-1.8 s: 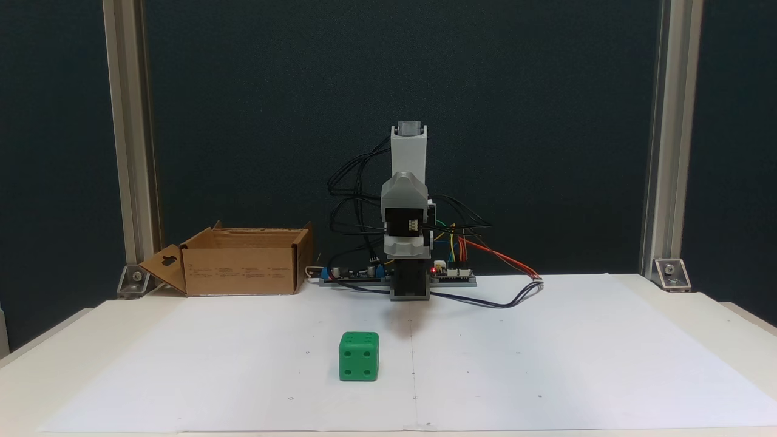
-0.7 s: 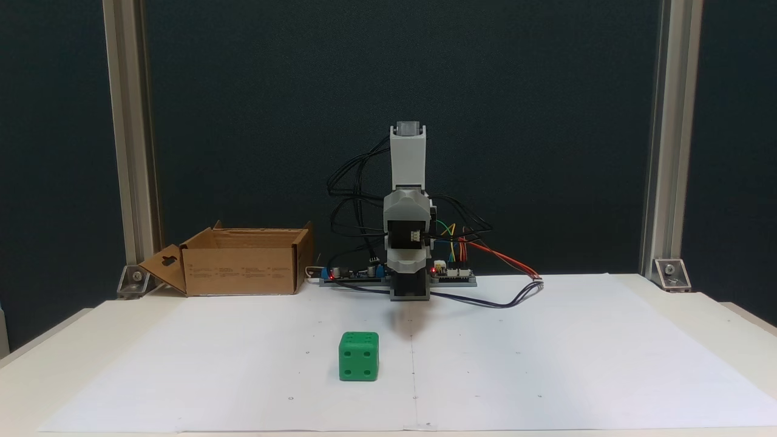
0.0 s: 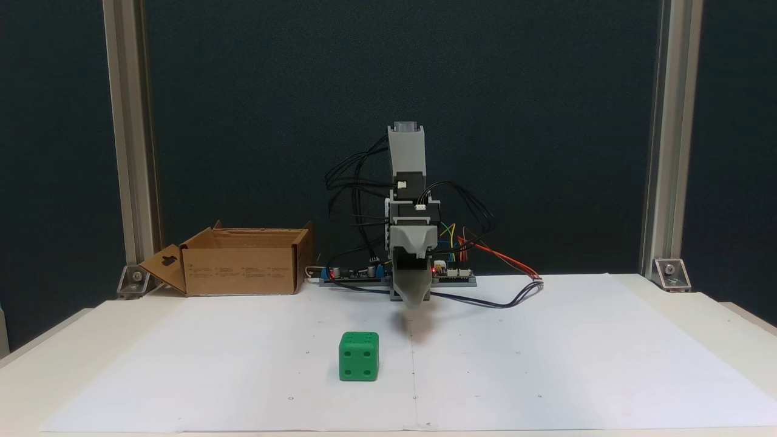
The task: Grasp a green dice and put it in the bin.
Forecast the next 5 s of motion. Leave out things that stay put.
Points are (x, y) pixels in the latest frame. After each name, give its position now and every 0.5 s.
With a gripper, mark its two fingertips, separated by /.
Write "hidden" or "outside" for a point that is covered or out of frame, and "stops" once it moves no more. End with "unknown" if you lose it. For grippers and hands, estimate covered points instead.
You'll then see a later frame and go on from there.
gripper: (424, 245)/(422, 287) (405, 223)/(409, 252) (372, 240)/(385, 249) (376, 244)/(381, 243) (370, 270)/(376, 263) (357, 291)/(366, 280) (355, 316)/(365, 298) (353, 335)/(363, 315) (357, 357)/(366, 332) (354, 367)/(363, 343) (349, 384)/(359, 358)

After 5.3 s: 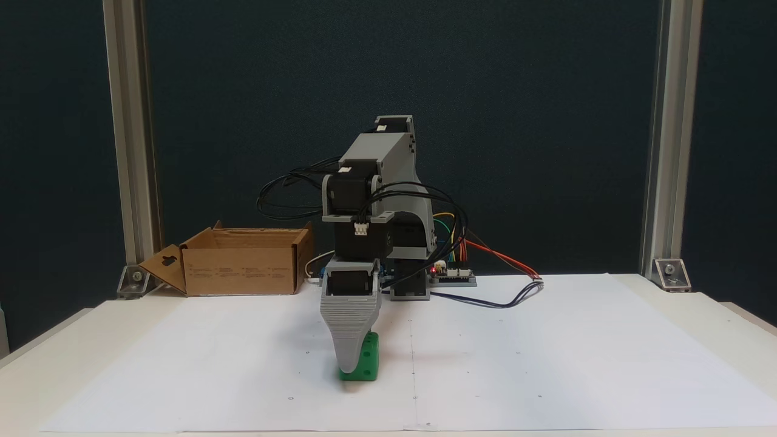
green dice: (358, 356) (358, 356) (358, 356) (358, 356) (358, 356) (356, 329) (350, 262) (305, 233) (251, 213) (250, 216) (254, 233)
gripper: (349, 388)/(360, 362) (350, 394)/(360, 366) (351, 401)/(361, 372) (351, 402)/(359, 379) (353, 399)/(359, 382) (352, 394)/(358, 380) (340, 288)/(347, 289) (272, 233)/(288, 241) (208, 209)/(228, 217) (231, 214)/(249, 219) (229, 231)/(251, 235)

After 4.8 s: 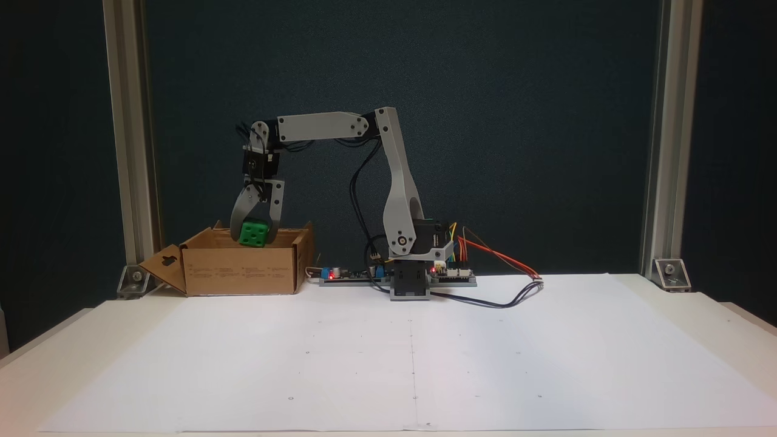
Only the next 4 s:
gripper: (233, 233)/(251, 236) (211, 223)/(243, 232) (168, 148)/(205, 183) (409, 199)/(407, 234) (428, 194)/(422, 241) (418, 179)/(414, 234) (413, 207)/(410, 258) (405, 203)/(403, 254) (408, 203)/(405, 254)

